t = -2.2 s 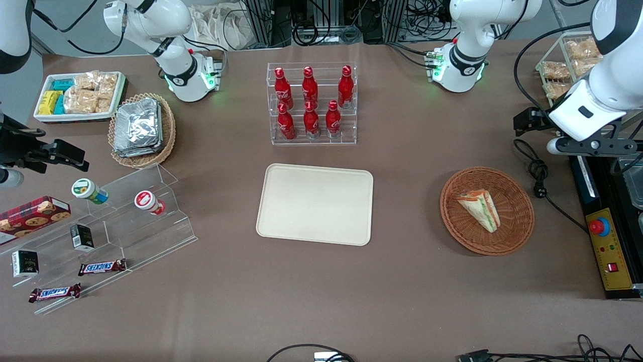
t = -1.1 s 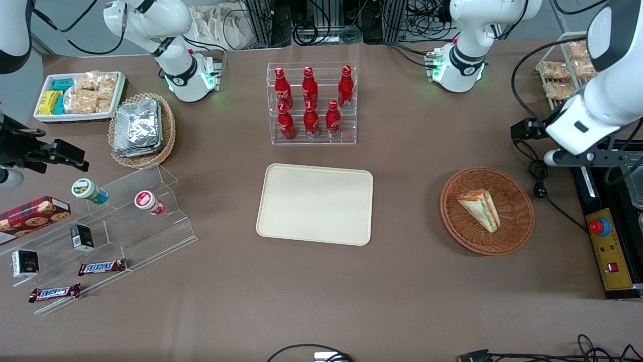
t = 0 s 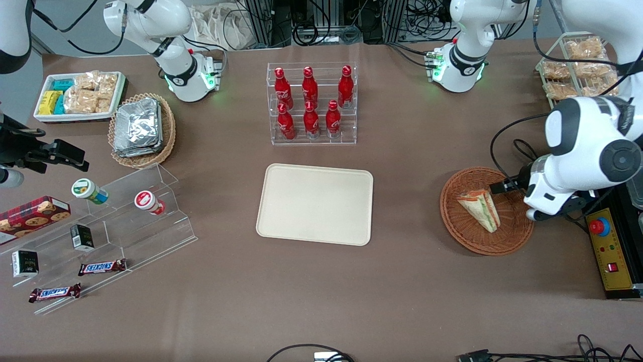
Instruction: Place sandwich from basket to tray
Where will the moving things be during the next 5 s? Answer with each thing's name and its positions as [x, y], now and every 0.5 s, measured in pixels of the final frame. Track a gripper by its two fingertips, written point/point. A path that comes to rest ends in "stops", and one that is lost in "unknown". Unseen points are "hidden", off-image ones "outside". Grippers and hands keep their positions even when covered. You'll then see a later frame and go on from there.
wrapped triangular sandwich: [480, 209] [480, 209] [480, 209] [480, 209] [478, 207] [460, 198] [440, 190] [409, 194] [379, 197] [354, 200] [354, 199]
gripper: [493, 188]/[522, 179] [482, 201]/[507, 191] [476, 208]/[500, 197] [472, 211]/[496, 200] [475, 208]/[486, 203] [473, 194]/[481, 192] [435, 183]/[441, 183] [379, 179]/[385, 179] [357, 188]/[363, 188] [353, 193]/[358, 194] [352, 194]/[363, 196]

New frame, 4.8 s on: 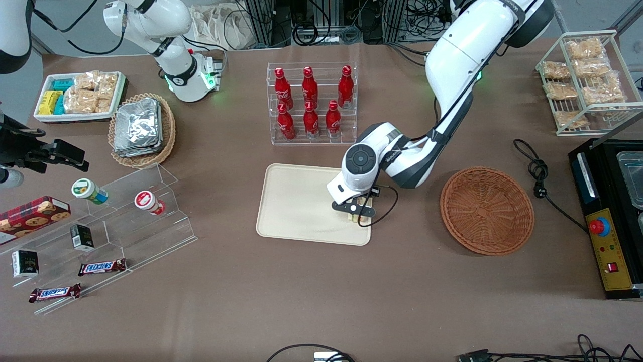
gripper: [355, 194]/[360, 195] [347, 194]/[368, 198] [363, 190]/[394, 192] [420, 162]/[459, 160] [486, 148]/[529, 148] [488, 140]/[532, 141] [516, 138]/[559, 138] [529, 133]/[571, 134] [532, 133]/[575, 134] [540, 131]/[584, 132] [543, 131]/[586, 131]

